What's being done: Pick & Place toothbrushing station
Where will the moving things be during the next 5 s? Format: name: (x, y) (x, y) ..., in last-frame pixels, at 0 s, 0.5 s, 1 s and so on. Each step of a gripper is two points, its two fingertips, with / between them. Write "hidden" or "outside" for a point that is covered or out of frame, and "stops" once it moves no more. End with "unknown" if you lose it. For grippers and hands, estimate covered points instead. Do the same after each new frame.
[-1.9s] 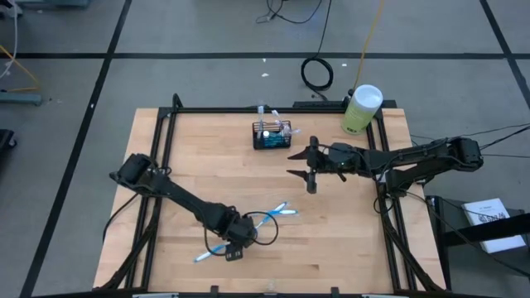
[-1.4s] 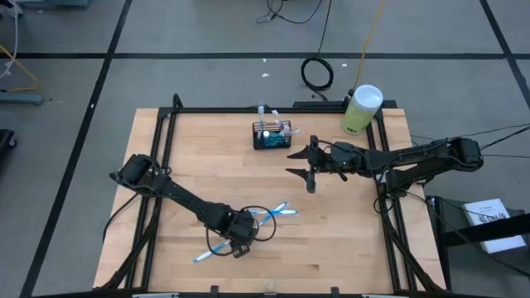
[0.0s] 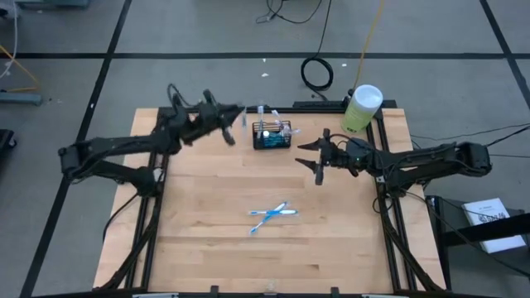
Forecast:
blue and white toothbrush: (244, 120) (252, 117) (257, 117) (259, 122) stops
robot's left gripper: (244, 104)/(244, 104) (251, 88)/(251, 89) (257, 94)/(257, 95) (258, 96)/(261, 101) (250, 86)/(259, 98) (259, 118)/(264, 135) (252, 184)/(249, 201) (248, 202)/(247, 218) (252, 205)/(250, 220) (259, 211)/(256, 226) (258, 213)/(258, 217)
robot's right gripper: (295, 159)/(297, 148) (299, 153)/(302, 143) (299, 153)/(302, 144) (299, 153)/(302, 144) (299, 154)/(302, 144) (299, 153)/(302, 144) (299, 153)/(302, 144) (299, 156)/(302, 147) (299, 183)/(299, 172) stops

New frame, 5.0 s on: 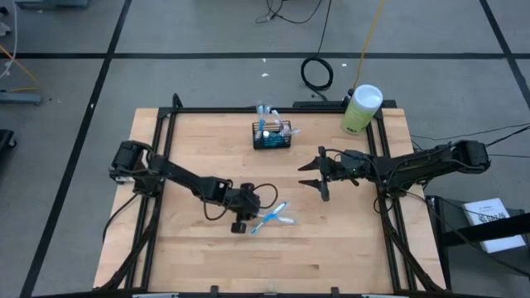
blue and white toothbrush: (272, 218) (260, 175) (215, 176) (227, 146) (238, 132) (248, 129) (253, 133) stops
robot's left gripper: (258, 213)/(258, 217) (246, 182)/(246, 182) (210, 179)/(210, 179) (205, 153)/(205, 153) (221, 134)/(221, 134) (222, 127)/(222, 127) (231, 121)/(231, 121) (234, 127)/(234, 127) (228, 129)/(228, 129) (233, 135)/(233, 135) (232, 130)/(231, 130)
robot's right gripper: (298, 181)/(298, 170) (298, 180)/(298, 169) (298, 171)/(299, 161) stops

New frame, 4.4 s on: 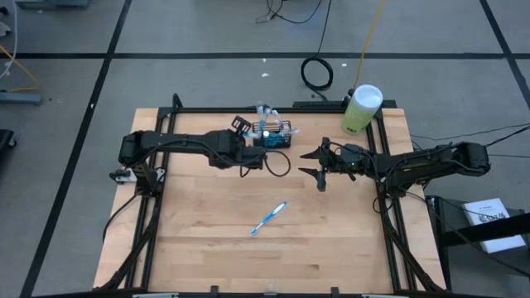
robot's left gripper: (231, 134)/(231, 134) (232, 130)/(232, 130) (231, 132)/(231, 132) (234, 135)/(234, 135) (235, 133)/(234, 137) (236, 120)/(233, 132) (250, 111)/(250, 121) (226, 123)/(230, 129) (227, 134)/(232, 138) (239, 124)/(244, 129) (249, 135)/(253, 140)

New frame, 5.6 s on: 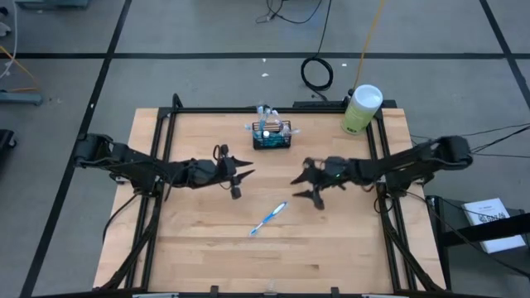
blue and white toothbrush: (268, 218) (268, 218) (266, 216) (269, 195) (282, 156) (286, 155) (287, 155) (274, 145) (259, 133) (251, 126) (253, 128)
robot's left gripper: (253, 163)/(255, 170) (250, 152)/(253, 158) (250, 154)/(253, 160) (250, 153)/(253, 159) (252, 149)/(255, 155) (270, 140)/(275, 156) (280, 145)/(284, 160) (282, 151)/(282, 154) (262, 126)/(263, 127) (255, 118)/(255, 118) (258, 119)/(258, 120)
robot's right gripper: (293, 193)/(291, 183) (281, 215)/(277, 206) (280, 209)/(278, 205) (277, 199)/(277, 198) (299, 164)/(299, 163) (300, 162)/(300, 161) (298, 163)/(299, 162) (298, 163)/(298, 162) (301, 158)/(305, 149) stops

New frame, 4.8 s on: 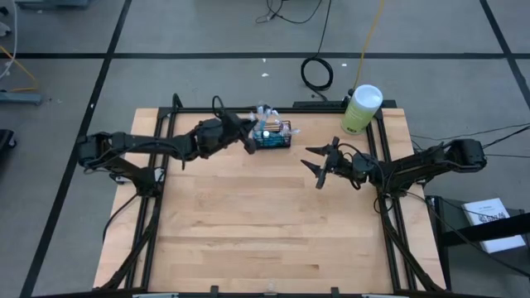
robot's left gripper: (257, 117)/(257, 118) (255, 122)/(256, 123) (253, 123)/(254, 124) (258, 127)/(259, 128) (255, 125)/(260, 130) (248, 120)/(260, 131) (201, 130)/(210, 148) (203, 151)/(207, 168) (204, 157)/(207, 176) (206, 162)/(207, 181) (207, 162)/(207, 182)
robot's right gripper: (301, 159)/(305, 149) (301, 159)/(305, 149) (301, 159)/(305, 149) (301, 159)/(305, 149) (301, 159)/(305, 149) (301, 160)/(305, 149) (314, 159)/(318, 149) (328, 163)/(331, 152) (334, 168)/(335, 157) (333, 176)/(332, 165) (332, 182)/(330, 171)

